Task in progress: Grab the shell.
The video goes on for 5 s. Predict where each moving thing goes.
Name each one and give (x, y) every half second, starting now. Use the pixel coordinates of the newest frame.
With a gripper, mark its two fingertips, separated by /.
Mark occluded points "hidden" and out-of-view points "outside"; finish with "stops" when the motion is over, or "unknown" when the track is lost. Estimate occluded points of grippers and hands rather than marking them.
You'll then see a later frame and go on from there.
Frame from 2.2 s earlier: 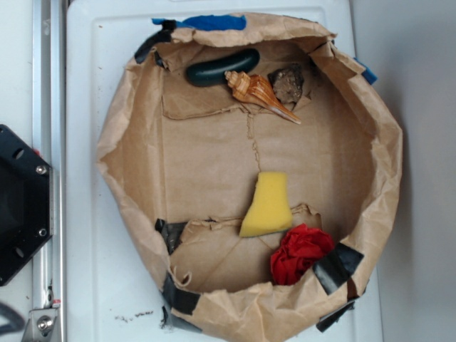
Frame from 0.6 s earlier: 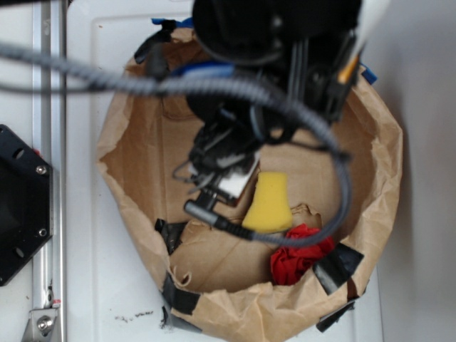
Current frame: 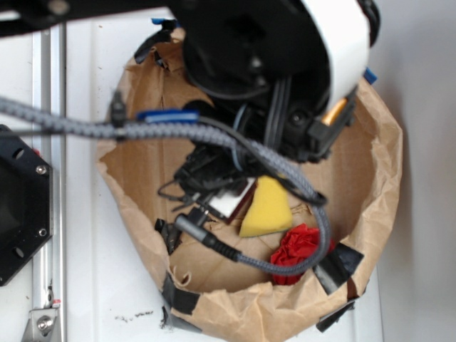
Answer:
robot's right gripper: (302, 121)/(244, 201) (277, 136)/(227, 198) (271, 120)/(224, 176) (282, 109)/(237, 164) (283, 97)/(242, 151) (278, 90)/(239, 142) (276, 86)/(238, 138) (276, 83)/(241, 133) (277, 82)/(243, 131) (273, 90)/(249, 125) (269, 96)/(245, 132)

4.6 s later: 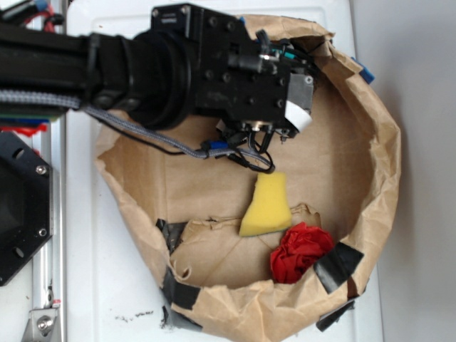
orange spiral shell: hidden hidden (227, 157) (212, 168) (210, 173) (211, 173) hidden hidden (211, 173) stops
robot's right gripper: (272, 90)/(249, 125) (267, 100)/(242, 137) (258, 118)/(235, 164) (233, 141)/(232, 167) (245, 142)/(242, 176) (253, 116)/(232, 192) (241, 115)/(210, 185) (237, 132)/(201, 192) (235, 145)/(197, 198) (239, 142)/(203, 193) (239, 143)/(204, 193)

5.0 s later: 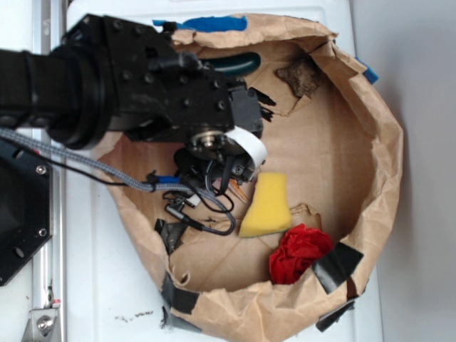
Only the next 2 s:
orange spiral shell: (209, 171) (211, 163) (213, 156) (214, 148) (213, 129)
robot's right gripper: (239, 143)/(204, 193) (236, 158)/(208, 195) (234, 161)/(210, 193) (235, 148)/(214, 186) (227, 113)/(225, 167)

